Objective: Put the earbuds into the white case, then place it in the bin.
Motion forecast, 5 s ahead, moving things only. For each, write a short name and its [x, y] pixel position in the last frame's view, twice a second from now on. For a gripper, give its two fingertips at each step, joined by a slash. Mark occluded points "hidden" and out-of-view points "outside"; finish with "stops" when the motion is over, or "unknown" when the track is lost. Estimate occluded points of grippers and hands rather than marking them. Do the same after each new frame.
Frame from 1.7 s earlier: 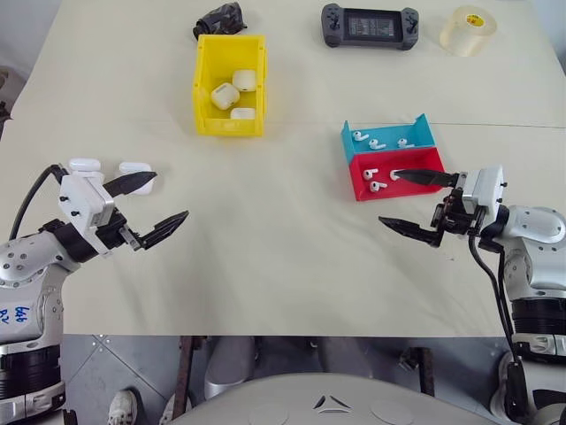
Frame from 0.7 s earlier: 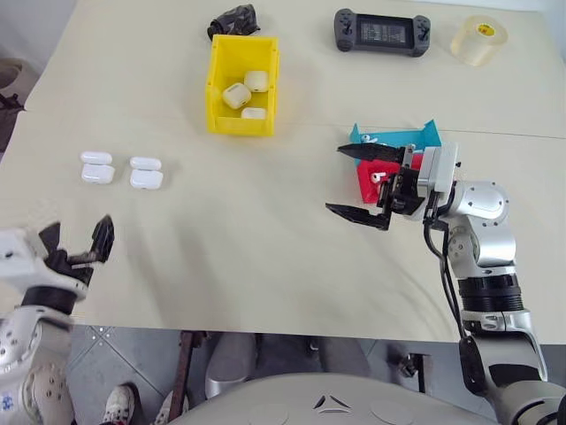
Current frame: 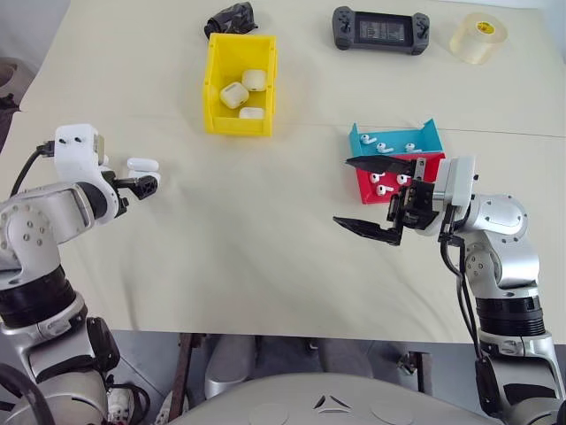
white earbud case: [143, 175] [145, 175] [147, 174] [145, 177] [141, 183] [139, 184] [155, 183] [212, 185] [310, 204] [316, 216] [321, 229]
left gripper: [113, 180]/[156, 180] [120, 178]/[160, 179] [127, 177]/[164, 178] [130, 180]/[165, 182] [126, 188]/[162, 191] [124, 191]/[160, 194] [140, 186]/[173, 199] [200, 176]/[229, 209] [300, 186]/[323, 228] [306, 198]/[328, 241] [312, 210]/[332, 253]
right gripper: [346, 160]/[333, 218] [340, 161]/[326, 218] [334, 162]/[320, 219] [330, 162]/[315, 218] [327, 160]/[312, 216] [325, 158]/[310, 214] [342, 157]/[327, 212] [388, 160]/[374, 211] [441, 176]/[425, 218] [429, 165]/[422, 207] [417, 154]/[419, 197]

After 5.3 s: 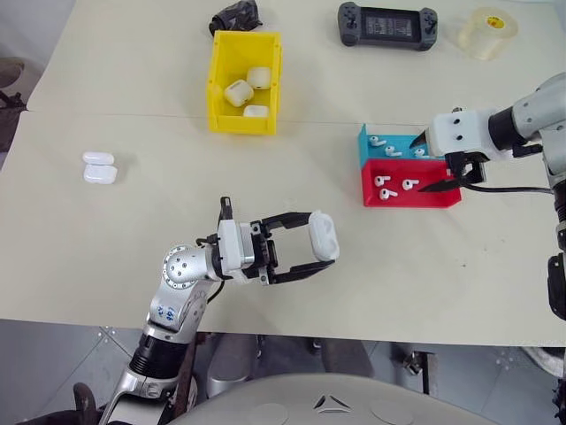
white earbud case: [324, 236] [325, 236] [327, 236] [326, 236] [326, 235] [326, 235] [324, 234] [304, 198] [298, 189] [308, 195] [311, 192]
white earbud: [409, 184] [409, 183] [409, 187] [409, 186] [409, 186] [409, 185] [407, 179] [373, 168] [357, 155] [322, 174] [317, 165]
left gripper: [316, 217]/[335, 260] [317, 216]/[336, 262] [319, 214]/[338, 260] [319, 214]/[337, 260] [319, 214]/[337, 260] [319, 214]/[336, 260] [316, 213]/[334, 260] [293, 183]/[319, 226] [288, 174]/[311, 220] [299, 180]/[319, 228] [302, 178]/[322, 227]
right gripper: [409, 147]/[417, 190] [406, 169]/[415, 212] [402, 181]/[407, 205] [399, 172]/[406, 197] [398, 173]/[405, 198] [402, 177]/[406, 192] [403, 171]/[404, 185] [368, 159]/[367, 176] [356, 143]/[349, 159] [323, 162]/[313, 181] [318, 151]/[308, 170]

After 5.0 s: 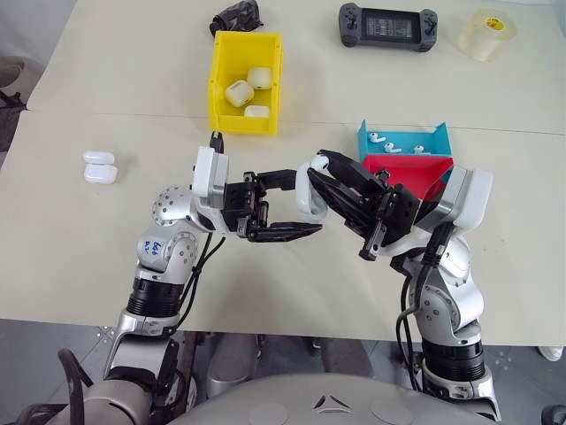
white earbud case: [311, 192] [312, 191] [311, 189] [310, 186] [290, 204] [291, 224] [300, 231] [305, 228] stops
white earbud: [317, 165] [317, 172] [324, 178] [335, 185] [301, 168] [297, 165] stops
left gripper: [302, 178]/[322, 227] [303, 178]/[326, 225] [301, 175]/[325, 222] [299, 171]/[322, 220] [281, 188]/[302, 235] [282, 205]/[304, 254] [291, 212]/[312, 261] [296, 209]/[317, 258] stops
right gripper: [318, 151]/[308, 170] [317, 160]/[308, 177] [326, 165]/[320, 181] [341, 171]/[336, 183] [372, 158]/[362, 193] [374, 166]/[374, 208] [384, 166]/[388, 208] [389, 174]/[392, 205] [384, 178]/[386, 205] [381, 181]/[383, 204] [381, 184]/[381, 201]

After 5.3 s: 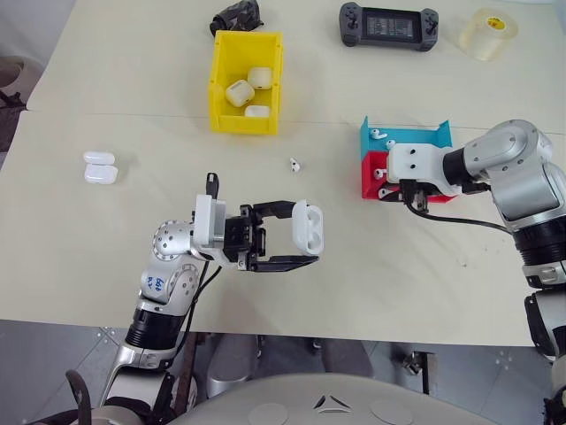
white earbud case: [308, 228] [302, 220] [295, 209] [293, 201] [296, 201] [299, 200] [301, 200] [301, 201] [301, 202] [301, 200] [300, 196]
white earbud: [385, 193] [369, 182] [350, 168] [326, 170] [308, 180] [310, 183] [315, 186] [316, 187] [317, 188] [313, 184] [310, 182]
left gripper: [299, 209]/[319, 258] [293, 202]/[315, 250] [286, 193]/[309, 240] [283, 187]/[308, 234] [285, 187]/[310, 234] [289, 187]/[312, 234] [291, 186]/[313, 233] [291, 187]/[314, 234] [291, 188]/[314, 235] [291, 187]/[313, 233] [290, 184]/[313, 228]
right gripper: [380, 186]/[379, 199] [365, 174]/[361, 188] [346, 158]/[339, 175] [323, 158]/[314, 177] [305, 168]/[297, 186] [307, 171]/[300, 190] [312, 174]/[305, 193] [313, 176]/[306, 194] [314, 177]/[308, 196] [309, 174]/[303, 192] [310, 170]/[305, 192]

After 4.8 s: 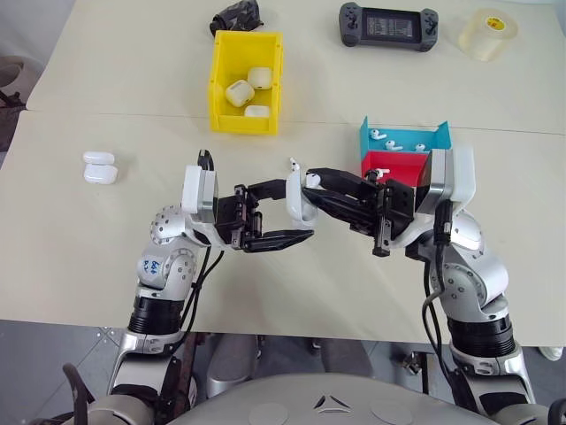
white earbud case: [302, 199] [296, 198] [291, 215] [298, 232] [304, 228] [304, 224] [302, 221] [300, 219] [299, 219] [297, 217] [293, 208]
white earbud: [312, 182] [305, 185] [298, 202] [304, 219] [310, 214] [310, 211] [308, 208] [306, 205] [305, 205] [303, 203] [298, 194]
white earbud: [393, 145] [394, 146] [394, 145] [391, 144] [394, 147] [392, 150] [391, 151] [392, 154] [391, 152] [391, 145] [385, 118]
left gripper: [293, 187]/[314, 232] [285, 185]/[310, 229] [281, 198]/[306, 245] [288, 212]/[314, 263] [294, 209]/[321, 259] [294, 206]/[321, 255] [291, 204]/[320, 251] [289, 202]/[318, 249] [288, 201]/[317, 248] [286, 200]/[315, 247] [280, 191]/[310, 237]
right gripper: [308, 171]/[302, 189] [336, 163]/[326, 199] [393, 145]/[377, 197] [423, 115]/[405, 158] [407, 109]/[394, 143] [392, 126]/[387, 153] [394, 136]/[391, 158] [392, 142]/[392, 160] [391, 143]/[391, 159] [389, 138]/[389, 151] [385, 111]/[382, 126]

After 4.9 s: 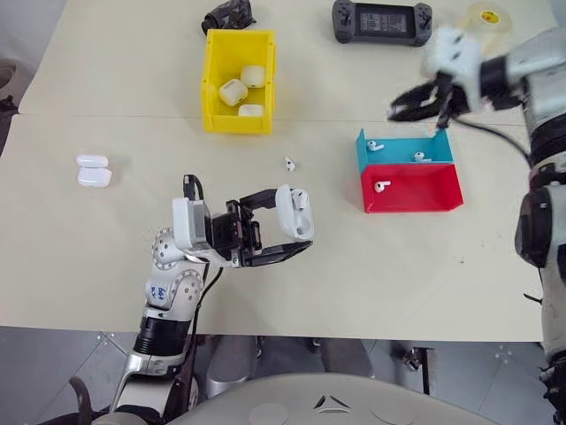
white earbud case: [294, 212] [285, 188] [273, 172] [281, 175] [284, 175] [287, 174] [285, 173] [283, 178] [287, 190] [265, 147] [215, 51]
white earbud: [289, 165] [294, 164] [294, 164] [294, 164] hidden hidden hidden [296, 164] [296, 164] [296, 164] [301, 164]
white earbud: [300, 199] [290, 175] [279, 161] [288, 163] [291, 162] [293, 162] [291, 163] [284, 159] hidden hidden hidden
white earbud: [391, 111] [360, 150] [326, 151] [294, 178] [293, 174] [299, 177] [298, 181] [287, 178] hidden hidden hidden
red and blue tray: [408, 172] [413, 174] [413, 174] [413, 174] [413, 174] [413, 174] [413, 174] [414, 174] [415, 174] [415, 174] [420, 177]
left gripper: [282, 196]/[312, 242] [272, 174]/[303, 219] [262, 163]/[293, 202] [270, 166]/[299, 205] [273, 166]/[303, 205] [275, 165]/[304, 204] [274, 164]/[300, 201] [273, 166]/[292, 205] [279, 174]/[295, 215] [255, 134]/[275, 167] [199, 50]/[232, 65]
right gripper: [391, 104]/[388, 118] [361, 141]/[355, 158] [329, 143]/[320, 158] [295, 171]/[288, 187] [295, 166]/[287, 182] [300, 169]/[293, 185] [308, 172]/[300, 193] [296, 173]/[291, 195] [274, 174]/[275, 180] [323, 162]/[316, 176] [368, 139]/[345, 175]

